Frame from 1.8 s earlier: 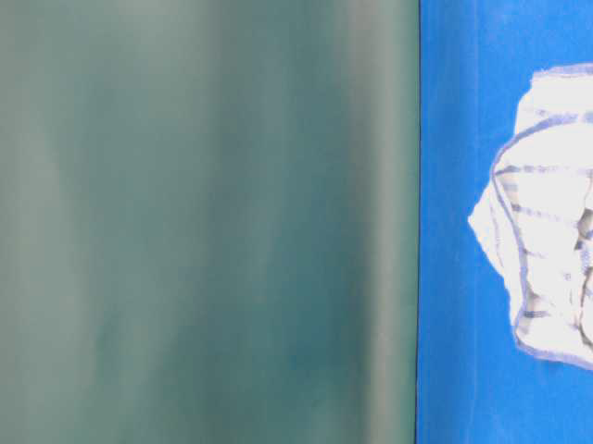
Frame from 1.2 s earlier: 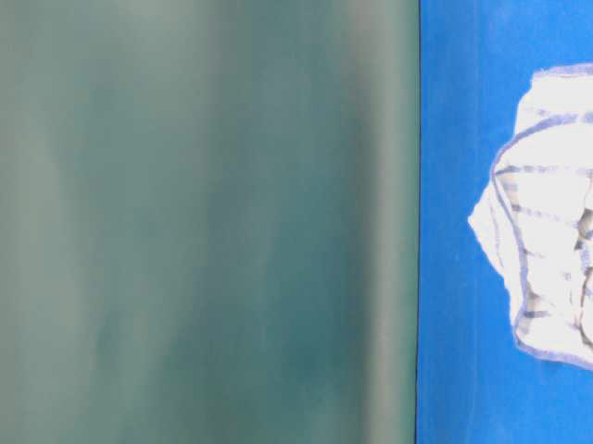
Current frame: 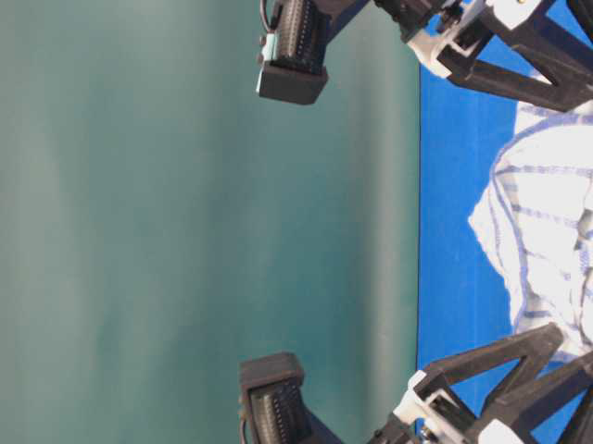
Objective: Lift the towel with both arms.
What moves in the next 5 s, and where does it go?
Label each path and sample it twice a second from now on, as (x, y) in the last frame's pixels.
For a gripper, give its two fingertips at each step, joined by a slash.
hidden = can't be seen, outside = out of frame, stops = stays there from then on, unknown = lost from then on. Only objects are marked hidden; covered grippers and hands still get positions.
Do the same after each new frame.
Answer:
white towel with blue stripes: (550, 218) (550, 222) (393, 227) (217, 224) (88, 217) (267, 196) (544, 166) (544, 166) (544, 166) (544, 166) (536, 172)
left gripper: (558, 330)/(591, 357) (570, 356)/(582, 368) (338, 356)/(348, 365) (120, 353)/(128, 360) (5, 350)/(11, 356) outside (6, 349)/(9, 352) (229, 306)/(247, 308) (432, 270)/(468, 272) (537, 269)/(589, 268) (549, 282)/(566, 283)
right gripper: (570, 105)/(591, 86) (586, 105)/(591, 100) (365, 110)/(374, 105) (147, 112)/(156, 107) (20, 111)/(30, 106) outside (23, 119)/(35, 114) (242, 88)/(263, 75) (445, 64)/(476, 46) (561, 67)/(591, 53) (558, 72)/(571, 68)

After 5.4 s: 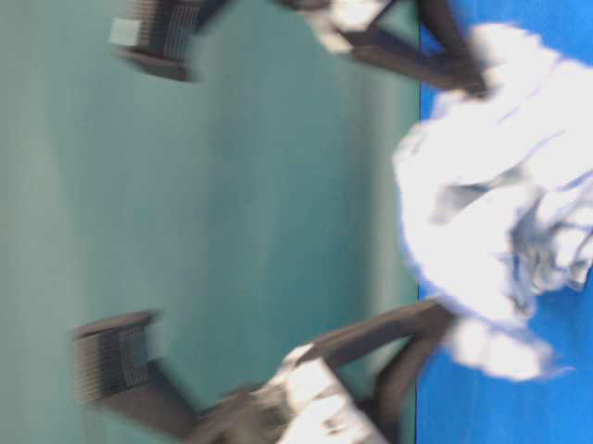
white towel with blue stripes: (500, 194) (337, 227) (193, 246) (224, 270) (386, 262) (542, 254) (542, 254) (542, 254) (544, 246) (461, 231) (185, 229)
left gripper: (445, 305)/(457, 311) (184, 360)/(193, 369) (23, 390)/(30, 398) outside outside (167, 349)/(177, 356) (413, 344)/(450, 355) (552, 358)/(591, 366) (567, 359)/(585, 362) (379, 350)/(388, 355) (107, 352)/(116, 358)
right gripper: (474, 92)/(485, 89) (192, 99)/(201, 95) (20, 104)/(30, 99) outside outside (158, 113)/(169, 109) (412, 128)/(443, 119) (570, 137)/(591, 122) (583, 137)/(591, 131) (392, 141)/(402, 136) (145, 123)/(155, 118)

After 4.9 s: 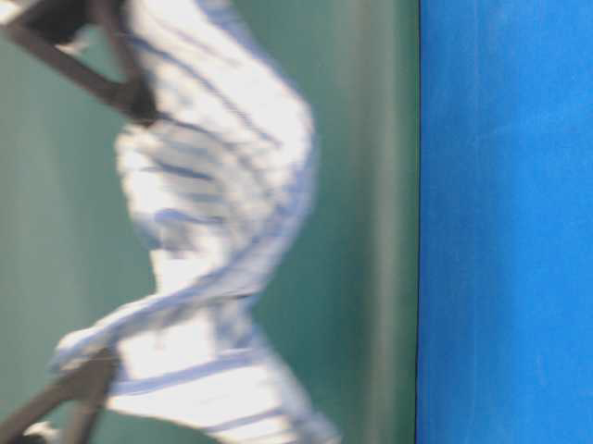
white towel with blue stripes: (204, 227) (127, 236) (51, 246) (330, 247) (554, 245) (554, 245) (554, 245) (556, 246) (561, 249) (510, 246) (349, 235)
left gripper: (107, 352)/(116, 358) outside outside outside (142, 352)/(153, 361) (256, 355)/(280, 368) (453, 361)/(499, 380) (544, 367)/(590, 386) (570, 377)/(591, 391) (476, 388)/(490, 391) (237, 380)/(247, 386)
right gripper: (145, 123)/(155, 118) outside outside outside (146, 114)/(158, 110) (272, 126)/(296, 117) (488, 148)/(534, 129) (591, 148)/(591, 123) (591, 142)/(591, 127) (490, 146)/(494, 140) (233, 135)/(240, 130)

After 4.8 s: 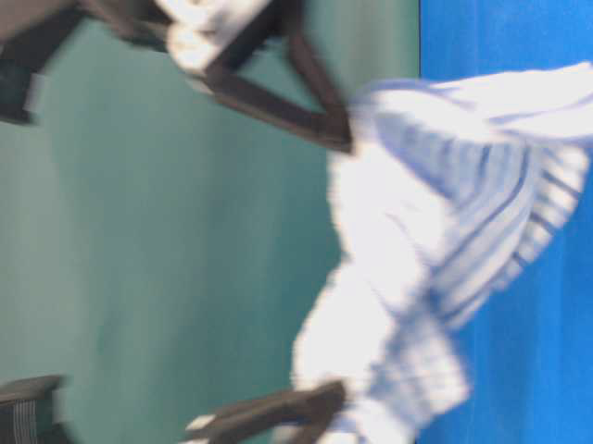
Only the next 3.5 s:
white towel with blue stripes: (431, 241) (230, 226) (139, 217) (134, 227) (316, 252) (498, 277) (537, 282) (537, 282)
left gripper: (334, 385)/(345, 390) (97, 372)/(107, 379) outside outside outside (100, 359)/(111, 367) (215, 365)/(235, 377) (331, 371)/(361, 388)
right gripper: (341, 151)/(351, 146) (77, 111)/(81, 106) outside outside outside (57, 167)/(75, 163) (190, 163)/(206, 158) (324, 158)/(338, 154)

